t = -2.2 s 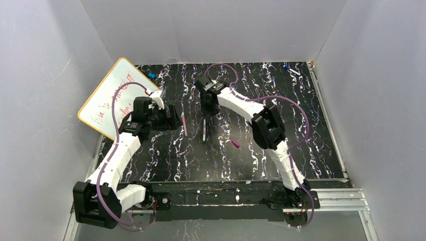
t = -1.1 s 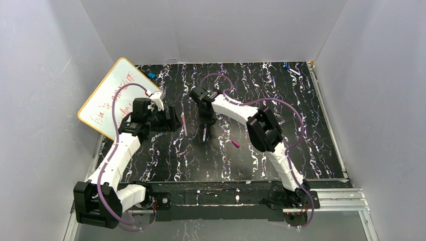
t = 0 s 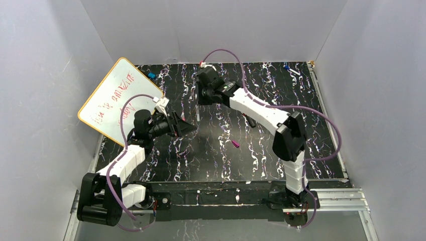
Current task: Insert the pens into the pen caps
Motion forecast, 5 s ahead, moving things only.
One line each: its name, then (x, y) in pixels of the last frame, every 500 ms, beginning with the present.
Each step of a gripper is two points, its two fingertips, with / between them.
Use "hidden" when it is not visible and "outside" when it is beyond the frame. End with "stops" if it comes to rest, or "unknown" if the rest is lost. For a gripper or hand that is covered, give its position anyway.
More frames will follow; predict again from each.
white pen: (198, 109) (192, 108) (189, 111) (189, 112) (187, 114) (186, 116) (186, 117) (186, 118) (186, 118) (189, 117) (195, 117)
magenta pen cap: (235, 143) (235, 143) (235, 143) (235, 143) (235, 143) (235, 143) (235, 143) (235, 143) (234, 144) (226, 118) (211, 101)
robot's left gripper: (189, 125)/(196, 128) (192, 124)/(200, 127) (194, 124)/(195, 124) (193, 124)/(194, 125) (189, 127)/(190, 127) (188, 127)/(189, 128) (188, 129)/(189, 129) (187, 130)/(189, 130) (187, 129)/(188, 129) (192, 129)/(193, 129) (198, 128)/(199, 129)
robot's right gripper: (198, 102)/(198, 102) (192, 106)/(192, 106) (189, 110)/(189, 110) (190, 110)/(198, 109) (232, 108)/(242, 112) (240, 119)/(243, 133) (238, 135)/(240, 143) (237, 141)/(238, 148) (237, 144)/(237, 145) (229, 106)/(230, 107) (209, 94)/(210, 94)

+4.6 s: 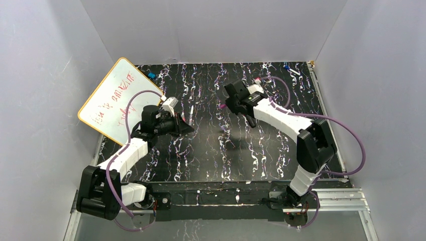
white pen: (191, 117) (196, 117) (199, 120) (197, 117) (198, 116) (198, 116) (198, 117) (198, 118) (197, 113) (197, 110) (200, 111)
magenta pen cap: (223, 105) (207, 99) (201, 92) (202, 99) (200, 97) (199, 99) (199, 103) (200, 107) (198, 103) stops
robot's left gripper: (193, 129)/(194, 129) (199, 128)/(199, 129) (200, 132)/(201, 133) (200, 127)/(200, 128) (200, 126)/(201, 127) (200, 127)/(201, 127) (200, 128)/(200, 129) (200, 126)/(201, 127) (200, 123)/(201, 124) (200, 120)/(201, 121) (207, 123)/(207, 124)
robot's right gripper: (228, 104)/(229, 105) (208, 93)/(209, 93) (200, 86)/(201, 86) (201, 93)/(202, 92) (200, 90)/(201, 90) (198, 93)/(199, 93) (199, 100)/(200, 100) (199, 102)/(200, 102) (197, 104)/(200, 102) (205, 91)/(219, 86) (202, 93)/(206, 85)

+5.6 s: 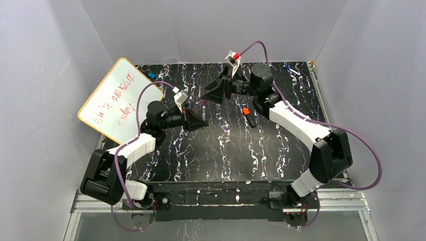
white pen: (204, 113) (204, 110) (205, 106) (205, 103) (203, 99) (202, 97) (199, 91) (196, 87) (196, 87) (197, 88) (191, 93)
magenta pen cap: (204, 102) (203, 99) (203, 96) (202, 92) (202, 88) (201, 87) (197, 80) (194, 76) (194, 76) (195, 77) (189, 83)
robot's left gripper: (208, 122)/(209, 123) (209, 122)/(210, 123) (209, 122)/(210, 123) (211, 117)/(212, 118) (208, 110)/(209, 111) (208, 108)/(208, 109) (205, 106)/(205, 107) (205, 98)/(205, 99) (203, 96)/(203, 97) (203, 96)/(203, 97) (202, 104)/(203, 105)
robot's right gripper: (201, 96)/(204, 88) (199, 98)/(202, 92) (200, 97)/(200, 96) (200, 95)/(201, 94) (200, 90)/(200, 88) (198, 88)/(199, 86) (197, 88)/(198, 87) (193, 90)/(194, 89) (192, 93)/(193, 92) (192, 94)/(193, 92) (193, 101)/(195, 97)

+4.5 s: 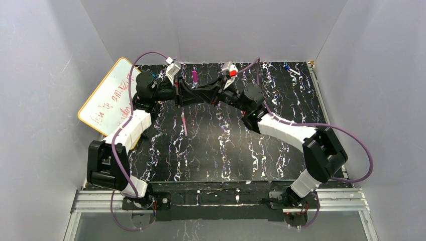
white pen: (197, 88) (191, 93) (190, 100) (194, 114) hidden hidden hidden (198, 125) stops
magenta pen cap: (195, 77) (189, 83) (189, 90) (195, 105) (199, 110) (201, 111) (202, 111) (202, 116) stops
robot's left gripper: (203, 97)/(203, 98) (201, 113)/(202, 114) (196, 110)/(197, 110) (195, 127)/(196, 128) (196, 129)/(197, 129) (194, 131)/(197, 131) (195, 130)/(196, 131) (194, 131)/(195, 131) (190, 127)/(201, 131) (187, 92)/(204, 102) (173, 97)/(191, 102)
robot's right gripper: (192, 94)/(193, 92) (195, 110)/(199, 104) (220, 117)/(226, 111) (231, 115)/(240, 109) (235, 120)/(245, 114) (236, 122)/(247, 116) (237, 122)/(247, 116) (237, 122)/(247, 116) (236, 123)/(246, 117) (234, 113)/(249, 110) (238, 96)/(254, 95)

